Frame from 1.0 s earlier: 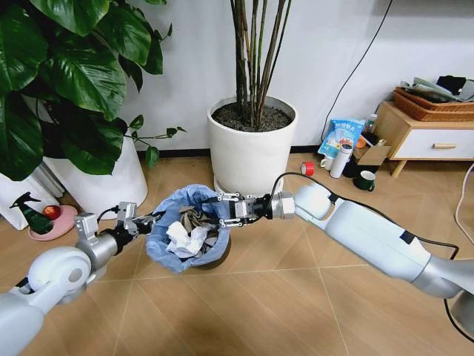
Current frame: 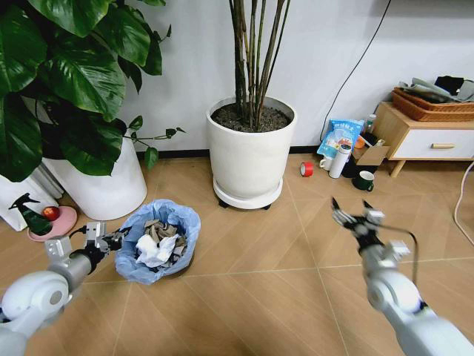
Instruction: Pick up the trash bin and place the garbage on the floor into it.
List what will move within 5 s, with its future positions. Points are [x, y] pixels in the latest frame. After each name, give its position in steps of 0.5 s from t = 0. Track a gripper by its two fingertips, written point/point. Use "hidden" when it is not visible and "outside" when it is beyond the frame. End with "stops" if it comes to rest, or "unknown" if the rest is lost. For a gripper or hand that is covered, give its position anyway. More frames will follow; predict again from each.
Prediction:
trash bin with blue liner: [159, 242] [147, 251] [150, 251] [151, 250] stops
robot's left gripper: [130, 228]/[130, 228] [116, 239]/[116, 239] stops
robot's right gripper: [360, 200]/[334, 198] [397, 234]/[366, 229] [383, 239]/[353, 236] [380, 240]/[350, 238] [378, 242]/[347, 241] [378, 242]/[346, 241] [377, 242]/[346, 243] [376, 243]/[345, 244] [375, 243]/[344, 244] [372, 243]/[341, 245] [371, 242]/[340, 245]

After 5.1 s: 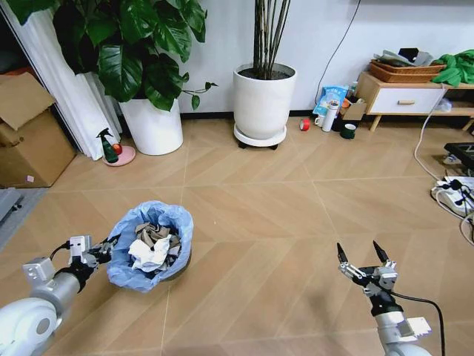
trash bin with blue liner: [150, 246] [150, 246] [151, 246] [151, 246] [151, 246] [150, 247] [140, 254] [123, 265] stops
robot's left gripper: [119, 236]/[119, 236] [119, 236]/[119, 236] [119, 236]/[119, 236] [119, 236]/[119, 236] [119, 237]/[119, 237] [118, 237]/[119, 237] [113, 240]/[113, 240] [88, 263]/[89, 263] [89, 256]/[102, 253] [69, 235]/[99, 229] [51, 198]/[87, 192]
robot's right gripper: [371, 242]/[340, 245] [371, 242]/[340, 245] [371, 242]/[340, 245] [371, 242]/[340, 245] [371, 242]/[340, 246] [372, 242]/[341, 246] [378, 239]/[346, 243] [375, 238]/[344, 242] [373, 238]/[342, 242] [387, 233]/[354, 234] [417, 208]/[376, 209]

